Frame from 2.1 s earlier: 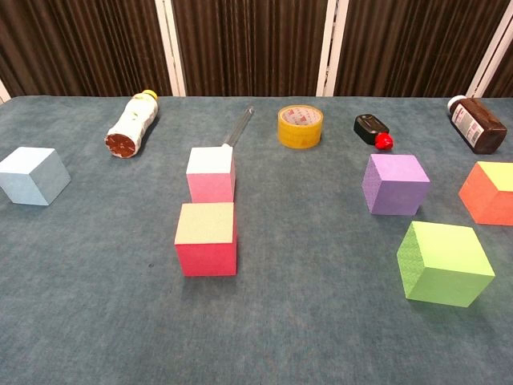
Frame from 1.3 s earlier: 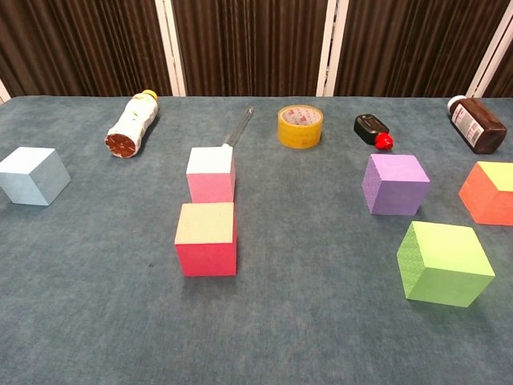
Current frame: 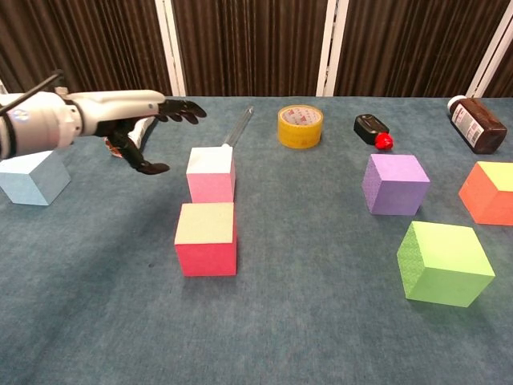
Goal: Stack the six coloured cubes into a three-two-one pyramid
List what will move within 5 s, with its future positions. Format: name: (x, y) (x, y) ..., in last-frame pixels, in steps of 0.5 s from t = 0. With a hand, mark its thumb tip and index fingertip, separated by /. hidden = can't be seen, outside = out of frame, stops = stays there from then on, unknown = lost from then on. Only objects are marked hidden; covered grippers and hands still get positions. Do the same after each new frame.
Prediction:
pink cube: (211, 175) (211, 175) (211, 175) (222, 173) (233, 176) (237, 178) stops
purple cube: (395, 184) (395, 184) (395, 184) (395, 184) (395, 184) (395, 184) (395, 184) (394, 184) (386, 180) (339, 170) (297, 170)
left robot hand: (168, 168)/(205, 115) (207, 178)/(240, 132) (211, 181)/(238, 138) (222, 180)/(246, 149) (223, 177)/(251, 138) (188, 160)/(219, 107) (68, 124)/(93, 57) (11, 129)/(33, 52) (6, 128)/(26, 49) (1, 128)/(14, 48) outside
right robot hand: outside outside outside outside outside outside (488, 174)/(454, 101) (423, 191)/(398, 132) (386, 192)/(376, 148) (338, 180)/(332, 137) (295, 181)/(291, 139)

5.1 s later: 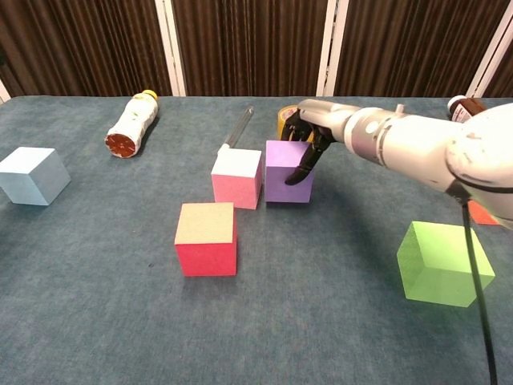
pink cube: (236, 178) (234, 178) (233, 178) (234, 177) (233, 177) (233, 177) (233, 177) (232, 177) (227, 177) stops
purple cube: (289, 171) (280, 173) (281, 178) (281, 175) (278, 177) (278, 178) (278, 178) (277, 178) (272, 178) stops
left robot hand: outside outside outside outside outside (0, 140)/(13, 65) (0, 135)/(14, 58) (0, 135)/(11, 57) outside outside (0, 129)/(12, 51)
right robot hand: (286, 182)/(283, 140) (277, 184)/(274, 144) (279, 188)/(273, 148) (278, 185)/(275, 145) (276, 188)/(271, 148) (279, 190)/(269, 141) (294, 184)/(279, 122) (311, 171)/(295, 110) (299, 174)/(284, 115) (346, 162)/(331, 101) (491, 137)/(471, 81)

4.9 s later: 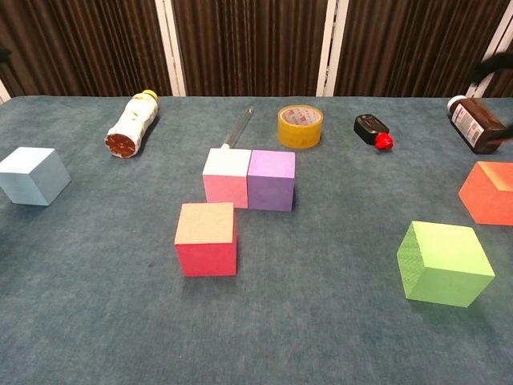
orange cube: (494, 192) (494, 192) (493, 192) (446, 174) (371, 166) (339, 179) (337, 182) (331, 183) (324, 185) stops
left robot hand: (0, 131)/(10, 53) (0, 122)/(20, 44) (0, 119)/(12, 39) (0, 116)/(5, 37) (0, 119)/(6, 40) (0, 126)/(6, 49) outside outside outside outside outside
right robot hand: (491, 137)/(471, 81) outside (511, 207)/(487, 160) (451, 189)/(433, 141) (374, 179)/(361, 134) (339, 192)/(329, 149) (337, 196)/(328, 152) (331, 198)/(326, 153) (321, 199)/(319, 155) (318, 198)/(317, 154) (317, 198)/(316, 153)

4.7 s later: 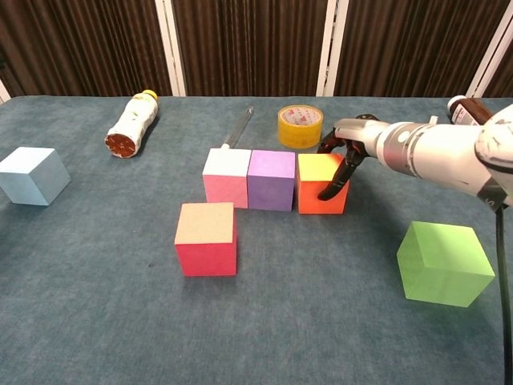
left robot hand: outside outside outside outside outside (0, 140)/(5, 68) (0, 140)/(7, 67) (0, 140)/(7, 66) (0, 140)/(5, 67) outside (7, 155)/(33, 95)
right robot hand: (319, 197)/(318, 153) (315, 198)/(314, 153) (313, 199)/(309, 152) (308, 198)/(303, 142) (301, 195)/(296, 137) (303, 193)/(296, 133) (340, 177)/(328, 115) (353, 170)/(337, 111) (345, 172)/(330, 115) (400, 137)/(384, 70) (476, 90)/(458, 10)

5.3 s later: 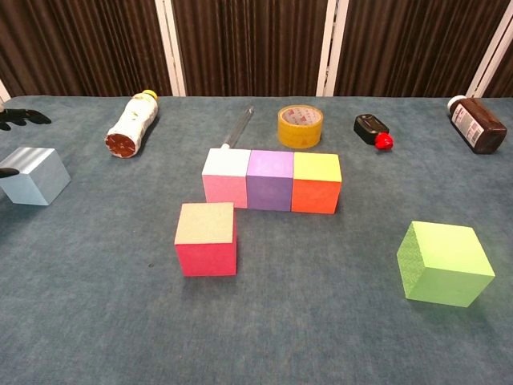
light blue cube: (34, 176) (34, 176) (38, 164) (85, 126) (174, 96) (247, 121) (243, 133) (243, 141) (244, 140) (247, 139) (250, 137)
left robot hand: (18, 172)/(50, 122) (16, 180)/(46, 135) (25, 170)/(46, 133) (72, 133)/(90, 93) (162, 101)/(181, 62) (244, 125)/(261, 85) (242, 137)/(256, 94) (239, 145)/(258, 96) (234, 143)/(262, 98) (237, 141)/(264, 105) (243, 139)/(262, 106)

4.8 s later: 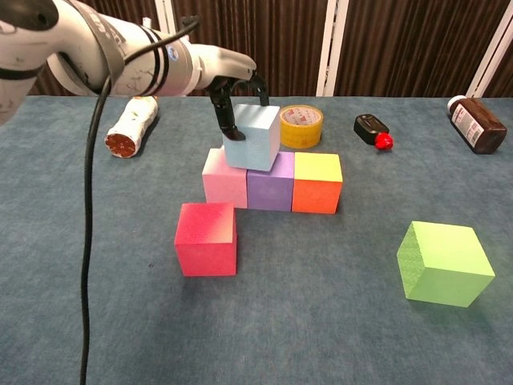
left robot hand: (244, 138)/(265, 106) (243, 140)/(258, 107) (241, 142)/(255, 107) (241, 144)/(254, 108) (241, 146)/(254, 109) (240, 148)/(253, 110) (240, 151)/(253, 111) (241, 151)/(254, 111) (244, 149)/(256, 110) (243, 147)/(255, 108) (242, 148)/(251, 108)

